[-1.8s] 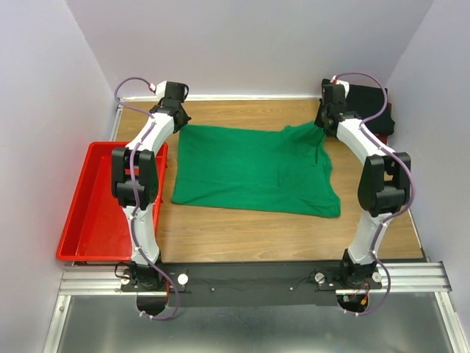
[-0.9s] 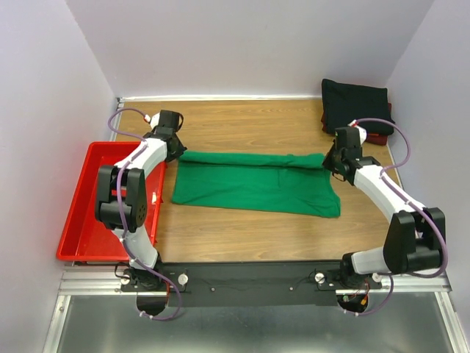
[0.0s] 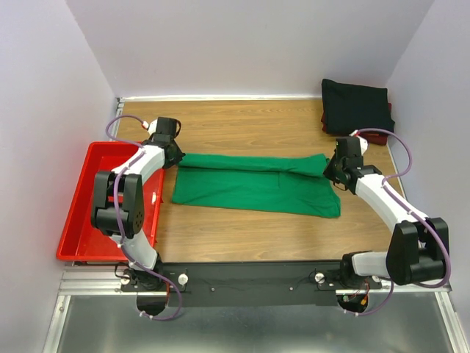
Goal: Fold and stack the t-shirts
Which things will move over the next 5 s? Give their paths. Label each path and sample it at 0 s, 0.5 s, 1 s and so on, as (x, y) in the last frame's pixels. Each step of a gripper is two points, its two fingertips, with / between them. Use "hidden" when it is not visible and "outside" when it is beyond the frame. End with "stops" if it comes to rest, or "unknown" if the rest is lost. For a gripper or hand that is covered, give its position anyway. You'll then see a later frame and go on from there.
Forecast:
robot's left gripper: (177, 160)/(177, 160) (177, 160)/(177, 160) (174, 160)/(181, 156) (189, 136)/(194, 134) (190, 142)/(195, 142) (192, 144)/(196, 143) (195, 145)/(199, 144) (198, 145)/(202, 145) (227, 151)/(232, 151) (274, 159)/(278, 160) (281, 175)/(286, 177)
robot's right gripper: (328, 173)/(328, 173) (328, 176)/(328, 176) (322, 176)/(335, 183) (299, 160)/(311, 164) (288, 165)/(296, 166) (294, 173)/(294, 173) (286, 187)/(293, 189) (293, 159)/(302, 161) (301, 166)/(307, 167) (306, 180)/(308, 180) (308, 178)/(318, 181)

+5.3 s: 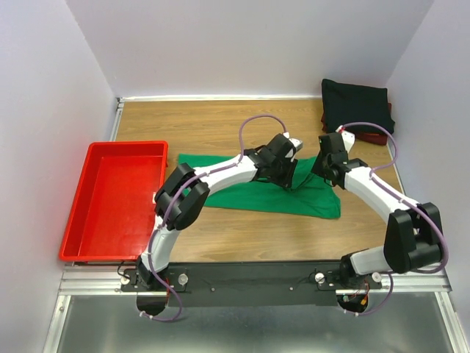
green t-shirt: (256, 185) (256, 185) (256, 185) (256, 185) (256, 185) (256, 185) (256, 185) (256, 185) (254, 183) (250, 175) (249, 173)
robot's left gripper: (284, 182)/(290, 185) (288, 180)/(294, 183) (289, 184)/(294, 187) (289, 186)/(294, 189) (288, 188)/(288, 188) (284, 187)/(284, 187) (282, 188)/(282, 188) (275, 176)/(277, 177) (250, 178)/(252, 178) (238, 190)/(238, 190) (263, 194)/(263, 194)
robot's right gripper: (318, 168)/(327, 172) (327, 166)/(336, 170) (327, 166)/(336, 171) (327, 166)/(335, 171) (326, 167)/(335, 172) (325, 168)/(333, 173) (323, 177)/(331, 181) (313, 179)/(320, 183) (309, 192)/(315, 194) (301, 172)/(307, 174) (287, 137)/(294, 139)

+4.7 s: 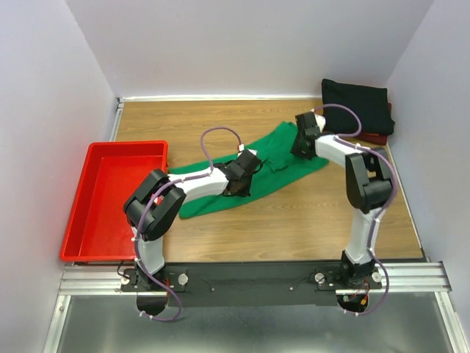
green t-shirt: (248, 171) (250, 174) (250, 174) (251, 174) (267, 168) stops
robot's left gripper: (244, 193)/(244, 193) (282, 183)/(282, 183) (244, 187)/(244, 187) (246, 205)/(246, 205) (280, 197)/(280, 197) (263, 170)/(263, 170) (242, 187)/(243, 187) (234, 210)/(240, 211) (238, 217)/(244, 218) (243, 220)/(243, 220) (240, 223)/(240, 223)
robot's right gripper: (295, 153)/(301, 155) (277, 128)/(289, 129) (282, 127)/(297, 130) (285, 137)/(291, 138) (274, 121)/(286, 122) (282, 106)/(295, 107) (288, 147)/(295, 148) (295, 187)/(303, 189) (295, 216)/(303, 219) (294, 226)/(300, 228) (298, 229)/(298, 229)

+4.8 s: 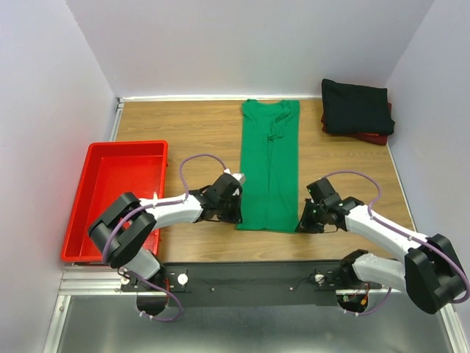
green t-shirt: (269, 166) (268, 169) (267, 171) (267, 171) (267, 173) (267, 174) (266, 166) (266, 156) (267, 151) stops
robot's left gripper: (242, 221)/(242, 221) (238, 225)/(238, 225) (237, 224)/(243, 225) (237, 228)/(241, 228) (242, 233)/(243, 233) (243, 243)/(243, 243) (250, 208)/(250, 208) (247, 171)/(247, 171) (244, 156)/(244, 156) (244, 152)/(244, 152) (235, 147)/(242, 146)
robot's right gripper: (297, 229)/(297, 229) (299, 231)/(300, 231) (297, 227)/(303, 229) (297, 226)/(301, 228) (297, 231)/(299, 232) (292, 237)/(292, 237) (287, 197)/(287, 197) (288, 168)/(288, 168) (288, 154)/(288, 154) (289, 151)/(289, 151) (285, 143)/(296, 148)

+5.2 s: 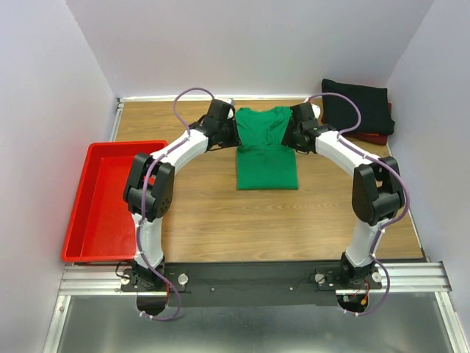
green t-shirt: (267, 149) (267, 149) (261, 147) (258, 155) (253, 173) (251, 178) stops
robot's left gripper: (240, 144)/(241, 144) (249, 150)/(249, 150) (241, 146)/(241, 146) (238, 156)/(238, 156) (232, 176)/(232, 176) (231, 160)/(231, 160) (224, 135)/(224, 135) (225, 142)/(225, 142) stops
robot's right gripper: (284, 143)/(293, 146) (277, 150)/(283, 151) (285, 148)/(291, 150) (285, 153)/(290, 155) (279, 184)/(285, 185) (277, 179)/(283, 180) (259, 137)/(265, 138) (261, 145)/(266, 146) (265, 144)/(265, 144) (266, 137)/(267, 137) (273, 141)/(273, 141)

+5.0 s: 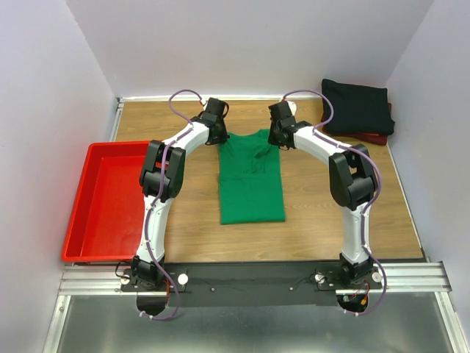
robot's left gripper: (223, 140)/(223, 140) (224, 140)/(224, 140) (223, 128)/(225, 128) (226, 174)/(226, 174) (228, 175)/(228, 175) (227, 175)/(227, 175) (227, 172)/(227, 172) (228, 167)/(230, 167) (223, 206)/(231, 205) (230, 215)/(236, 215) (233, 218)/(238, 218)
robot's right gripper: (273, 141)/(273, 141) (274, 143)/(278, 144) (276, 150)/(280, 151) (269, 170)/(273, 171) (258, 176)/(262, 177) (268, 177)/(272, 178) (279, 176)/(283, 177) (282, 174)/(288, 176) (290, 201)/(297, 205) (290, 212)/(297, 216) (288, 214)/(293, 217)

